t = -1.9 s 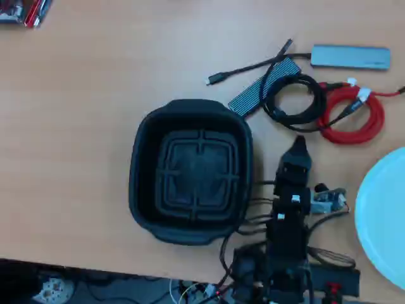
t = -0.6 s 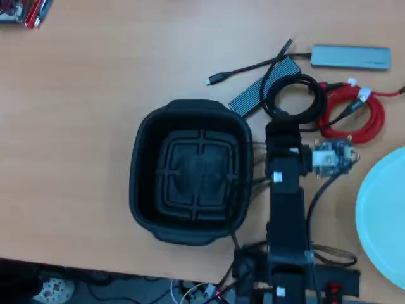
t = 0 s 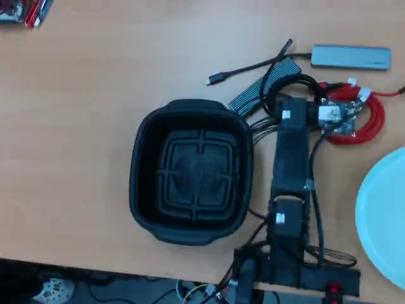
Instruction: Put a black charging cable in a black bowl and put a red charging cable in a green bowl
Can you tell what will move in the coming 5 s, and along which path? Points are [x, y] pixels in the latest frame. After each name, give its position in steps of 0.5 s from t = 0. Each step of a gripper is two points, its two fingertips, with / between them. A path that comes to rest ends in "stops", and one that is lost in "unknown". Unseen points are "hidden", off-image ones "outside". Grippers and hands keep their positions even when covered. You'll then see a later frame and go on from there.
black coiled charging cable: [296, 98] [296, 98] [294, 99] [293, 99] [291, 99] [288, 97] [285, 96] [283, 105] [280, 120] [260, 137] [226, 156]
black robot gripper: [294, 103]/[293, 131] [284, 103]/[284, 130] [282, 103]/[282, 128] [289, 104]/[289, 128] [291, 106]/[290, 127] [290, 109]/[289, 124] [288, 111]/[288, 121] [287, 116]/[287, 123] [283, 124]/[283, 131] [264, 137]/[265, 145] [231, 154]/[235, 160]

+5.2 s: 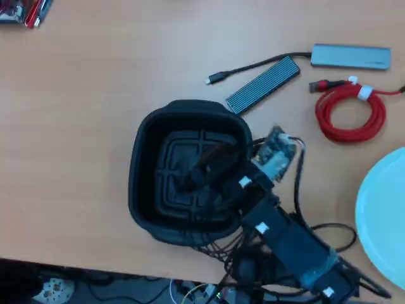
black coiled charging cable: [215, 163] [201, 169] [194, 173] [192, 170] [189, 162] [191, 160] stops
black robot gripper: [218, 161]/[224, 167] [204, 169]/[210, 174] [199, 174]/[206, 179] [193, 170]/[206, 178] [178, 158]/[207, 177] [195, 157]/[217, 174] [250, 136]/[257, 153] [304, 126]/[301, 145] [322, 121]/[315, 143] [332, 117]/[323, 138] [338, 115]/[327, 136]

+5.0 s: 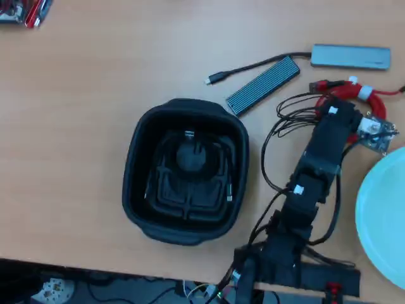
red coiled charging cable: [352, 111] [352, 111] [351, 112] [351, 109] [367, 120] [388, 142] [399, 168] [401, 194] [402, 206] stops
black robot gripper: [338, 115]/[327, 136] [337, 120]/[330, 135] [334, 125]/[330, 133] [334, 123]/[330, 132] [349, 135]/[344, 143] [370, 154]/[364, 160] [386, 177]/[378, 182] [394, 204]/[387, 206] [399, 214]/[391, 216] [401, 212]/[393, 215] [404, 209]/[393, 214]

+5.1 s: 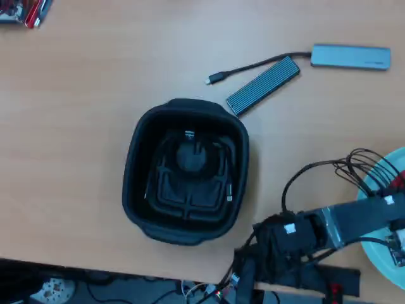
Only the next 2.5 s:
black robot gripper: [404, 208]/[394, 213] [404, 193]/[392, 199] [357, 151]/[350, 156] [307, 121]/[307, 125] [295, 137]/[295, 140] [289, 154]/[289, 157]

